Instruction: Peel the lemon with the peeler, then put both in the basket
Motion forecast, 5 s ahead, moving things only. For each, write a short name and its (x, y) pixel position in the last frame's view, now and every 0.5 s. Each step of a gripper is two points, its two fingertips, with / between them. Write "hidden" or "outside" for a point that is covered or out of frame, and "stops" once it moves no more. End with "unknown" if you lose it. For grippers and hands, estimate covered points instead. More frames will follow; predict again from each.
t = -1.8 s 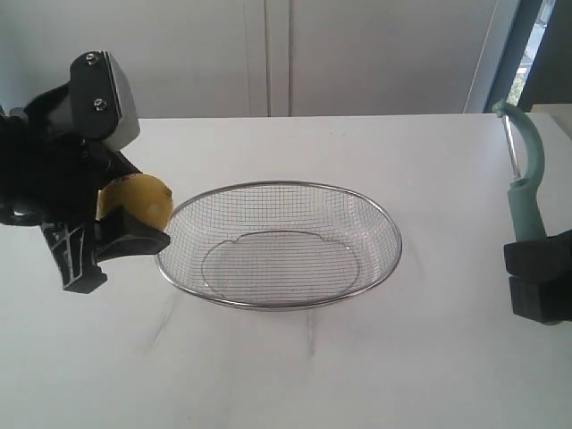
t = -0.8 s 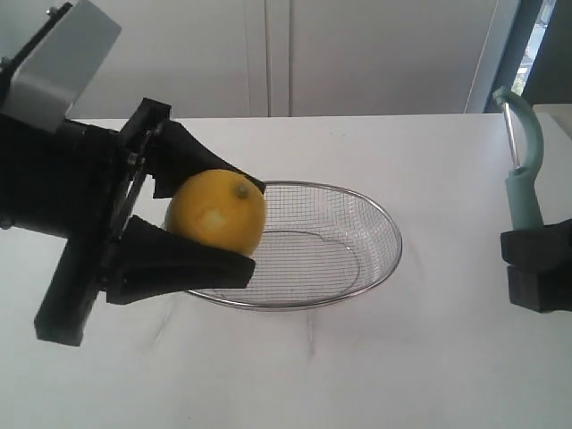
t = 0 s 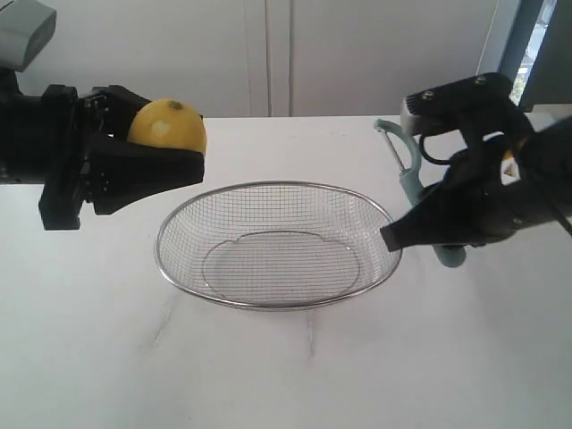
yellow lemon: (167, 136) (167, 142) (184, 159) (201, 168) (202, 169) (198, 169) (195, 170) stops
teal peeler: (422, 192) (343, 235) (299, 245) (269, 253) (256, 253) (247, 252) (238, 250) (240, 243) (242, 235) (245, 225) (249, 212)
robot's left gripper: (207, 133)/(206, 169) (207, 141)/(205, 179) (214, 148)/(213, 185) (229, 161)/(248, 204) (217, 162)/(238, 206) (214, 160)/(236, 203) stops
robot's right gripper: (414, 230)/(438, 220) (331, 270)/(351, 264) (284, 275)/(305, 274) (255, 284)/(276, 282) (236, 278)/(258, 278) (225, 279)/(246, 280) (224, 279)/(245, 280) (224, 276)/(245, 277) (230, 264)/(251, 266) (229, 252)/(250, 253) (237, 247)/(258, 249)

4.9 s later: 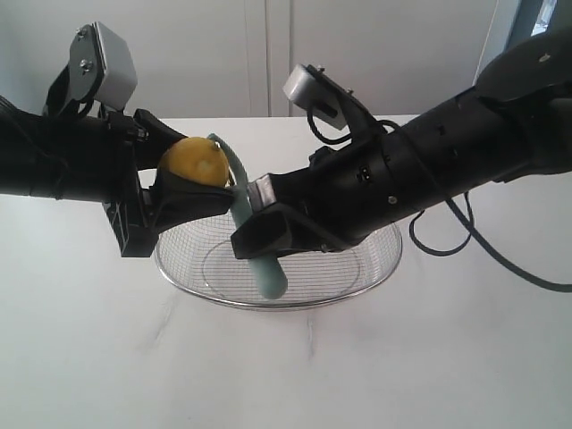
teal peeler: (247, 217) (257, 192) (300, 145) (307, 145) (278, 186) (248, 227) (238, 236) (242, 230) (246, 230) (248, 228) (250, 212)
robot's right gripper: (232, 250)/(253, 251) (243, 233)/(264, 235) (276, 179)/(299, 177) (343, 167)/(366, 165) (285, 245)/(304, 245) (230, 273)/(249, 273) (224, 260)/(243, 261) (230, 256)/(249, 256) (237, 256)/(256, 256) (238, 256)/(258, 257) (238, 241)/(258, 241)

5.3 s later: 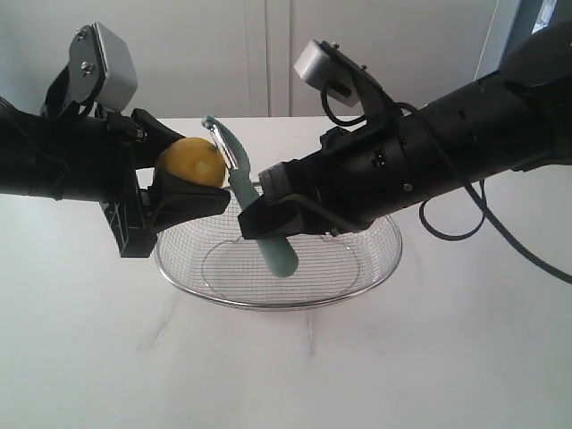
teal peeler: (251, 198) (280, 197) (310, 197) (297, 221) (255, 244) (252, 231) (253, 226) (260, 213) (262, 204) (281, 114) (365, 27)
robot's right gripper: (241, 228)/(261, 228) (254, 198)/(275, 195) (322, 178)/(345, 171) (287, 264)/(307, 259) (243, 271)/(264, 265) (241, 255)/(263, 249) (243, 254)/(264, 247) (250, 248)/(271, 241) (255, 243)/(277, 236) (259, 200)/(282, 192) (368, 17)/(398, 2)

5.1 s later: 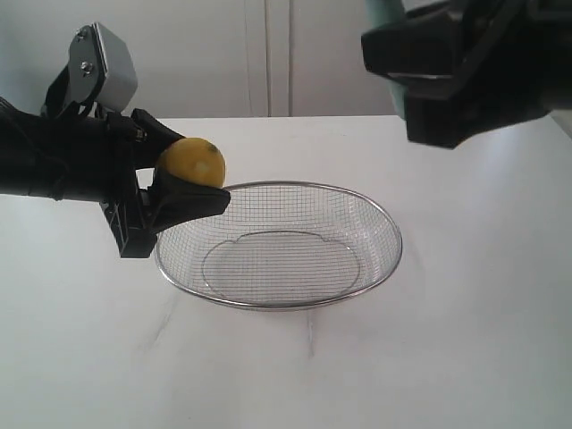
teal peeler: (384, 11) (362, 27) (385, 15) (408, 4) (372, 84) (337, 165) (329, 199) (329, 214) (329, 223) (330, 239) (322, 247)
robot's right gripper: (365, 54)/(394, 38) (358, 83)/(385, 64) outside (393, 42)/(419, 31) (354, 156)/(373, 145) (330, 205)/(347, 196) (326, 229)/(343, 220) (326, 241)/(343, 233) (326, 243)/(342, 235) (327, 268)/(343, 260) (327, 268)/(343, 260)

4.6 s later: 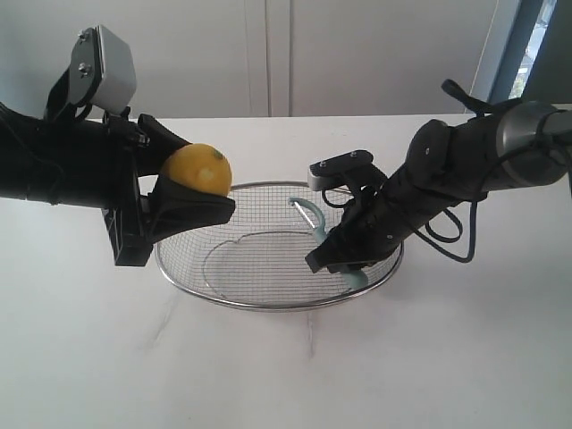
yellow lemon: (197, 175) (197, 175) (197, 175) (197, 175) (197, 175) (185, 153) (202, 144) (242, 157) (273, 179) (259, 209) (246, 240)
teal peeler: (330, 242) (320, 248) (311, 254) stops
robot's left gripper: (216, 166)/(237, 211) (216, 166)/(237, 211) (217, 167)/(237, 211) (217, 167)/(237, 212) (217, 167)/(237, 212) (188, 137)/(221, 169) (213, 136)/(245, 161) (246, 172)/(277, 188) (272, 157)/(309, 179) (228, 208)/(259, 225) (240, 244)/(270, 261)
robot's right gripper: (327, 268)/(343, 260) (327, 268)/(343, 260) (322, 265)/(347, 253) (324, 182)/(351, 166) (366, 154)/(373, 150) (398, 194)/(398, 194) (402, 204)/(403, 203) (404, 208)/(405, 208) stops

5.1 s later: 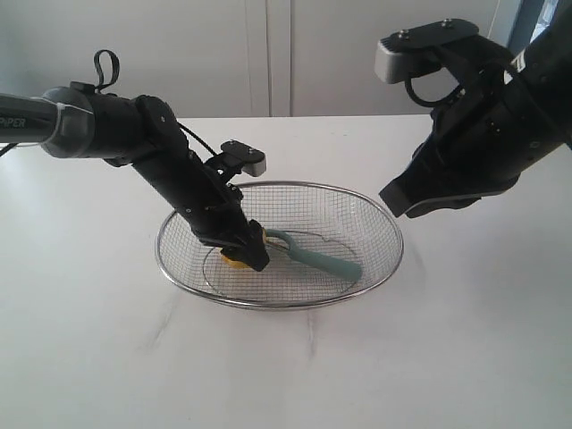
robot's left gripper: (240, 248)/(271, 265) (241, 248)/(272, 265) (242, 237)/(278, 256) (238, 189)/(268, 208) (183, 147)/(184, 149) (46, 180)/(49, 183) (7, 205)/(9, 209) (7, 205)/(9, 209) outside outside outside

